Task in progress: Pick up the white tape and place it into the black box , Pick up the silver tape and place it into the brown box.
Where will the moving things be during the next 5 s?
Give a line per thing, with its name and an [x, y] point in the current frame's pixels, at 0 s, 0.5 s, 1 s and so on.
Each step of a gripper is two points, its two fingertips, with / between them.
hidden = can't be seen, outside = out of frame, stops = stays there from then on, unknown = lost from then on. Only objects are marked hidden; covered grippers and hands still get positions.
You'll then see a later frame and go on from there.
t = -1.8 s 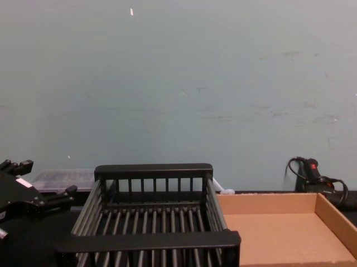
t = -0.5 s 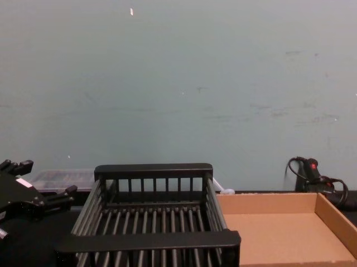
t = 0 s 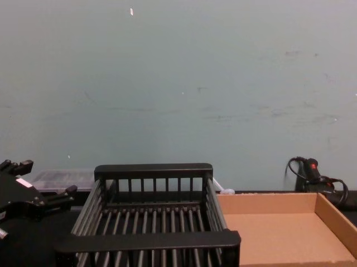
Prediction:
white tape roll: hidden hidden hidden hidden [344, 256] [310, 231] [267, 209] [235, 196] [209, 190] [184, 184] [184, 232]
right gripper: outside outside outside outside outside [322, 215]/[328, 211] [278, 191]/[284, 187] [245, 178]/[252, 173] [221, 172]/[227, 167] [197, 166]/[203, 161] [192, 168]/[205, 158]

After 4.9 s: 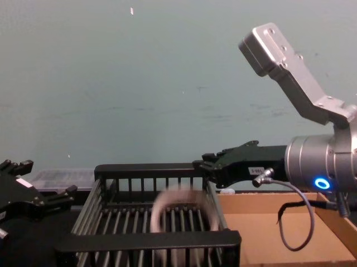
white tape roll: [185, 228] [182, 249] stops
right gripper: [194, 166]/[204, 159] [186, 174]/[210, 155] [182, 177]/[216, 152] [194, 171]/[231, 148] [236, 189]/[271, 162] [262, 232]/[293, 207] [269, 261]/[296, 254] outside outside outside outside

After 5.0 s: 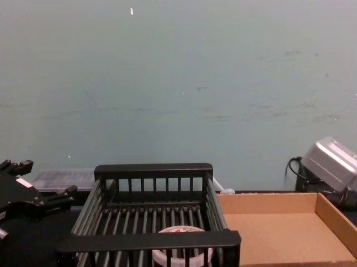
silver tape roll: hidden hidden hidden hidden hidden [292, 238] [300, 218] [300, 222] [299, 228] [296, 240] [295, 245]
right gripper: outside outside outside outside [291, 260]/[299, 259] [293, 228]/[301, 222] [301, 209]/[310, 204] [301, 208]/[311, 203] [299, 209]/[314, 202] [291, 212]/[325, 198] [301, 196]/[344, 177]

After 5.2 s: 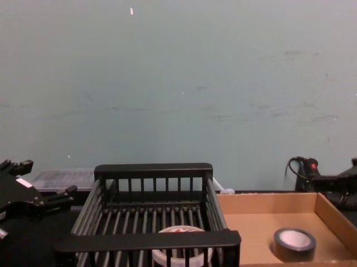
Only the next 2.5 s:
right gripper: [310, 184]/[354, 164] [331, 181]/[356, 159] [336, 186]/[356, 163] stops

